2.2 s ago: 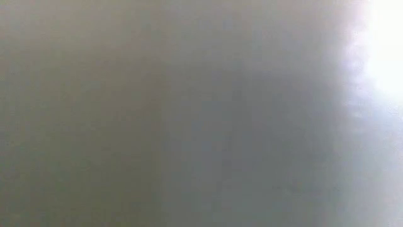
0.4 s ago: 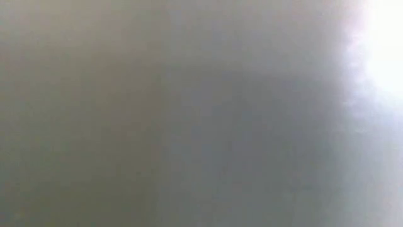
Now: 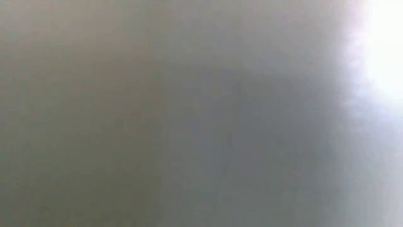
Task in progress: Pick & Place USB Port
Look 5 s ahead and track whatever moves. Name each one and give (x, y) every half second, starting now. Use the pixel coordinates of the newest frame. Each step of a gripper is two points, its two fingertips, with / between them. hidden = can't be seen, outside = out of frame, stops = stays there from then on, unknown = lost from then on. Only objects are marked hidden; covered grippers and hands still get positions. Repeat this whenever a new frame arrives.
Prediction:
blue-gray plastic bin: (201, 113) (201, 113) (201, 113) (201, 113) (201, 113) (201, 113) (201, 113) (149, 112) (135, 112) stops

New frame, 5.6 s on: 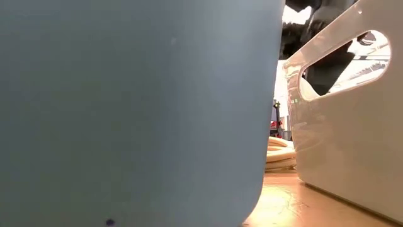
coiled white cable: (280, 154) (280, 154) (280, 154) (293, 146) hidden hidden hidden hidden hidden hidden hidden
black robot gripper: (258, 95)/(315, 106) (320, 107)/(359, 113) (312, 146)/(334, 148) (324, 136)/(334, 137) (340, 95)/(349, 96) (356, 54)/(365, 54) (346, 72)/(360, 74) (336, 90)/(354, 94) (320, 102)/(342, 108) (281, 90)/(303, 97) (242, 79)/(264, 85)

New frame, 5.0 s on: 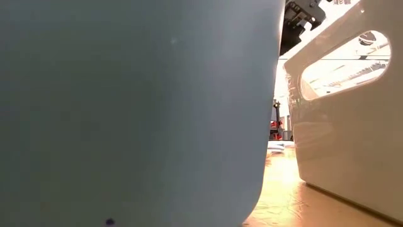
black robot gripper: (242, 79)/(264, 85) (220, 66)/(242, 73) (211, 107)/(233, 113) (207, 117)/(228, 123) (201, 116)/(220, 122) (201, 112)/(220, 118) (201, 108)/(220, 114) (201, 105)/(220, 111) (204, 102)/(223, 108) (225, 101)/(246, 107) (247, 119)/(267, 120)

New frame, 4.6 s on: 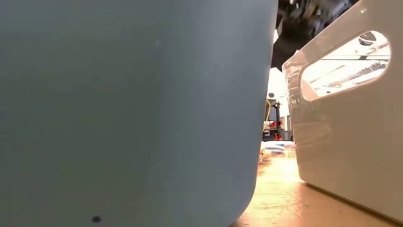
pinkish plastic packet: (261, 156) (261, 156) (261, 156) (261, 156) (261, 156) (261, 156) (261, 156) hidden (267, 132) (330, 69) hidden
black robot gripper: (230, 101)/(252, 107) (252, 123)/(271, 124) (231, 116)/(253, 119) (226, 123)/(248, 126) (227, 134)/(249, 137) (234, 144)/(252, 147) (242, 148)/(252, 149) (242, 140)/(250, 141) (257, 127)/(265, 128) (319, 60)/(328, 59) outside

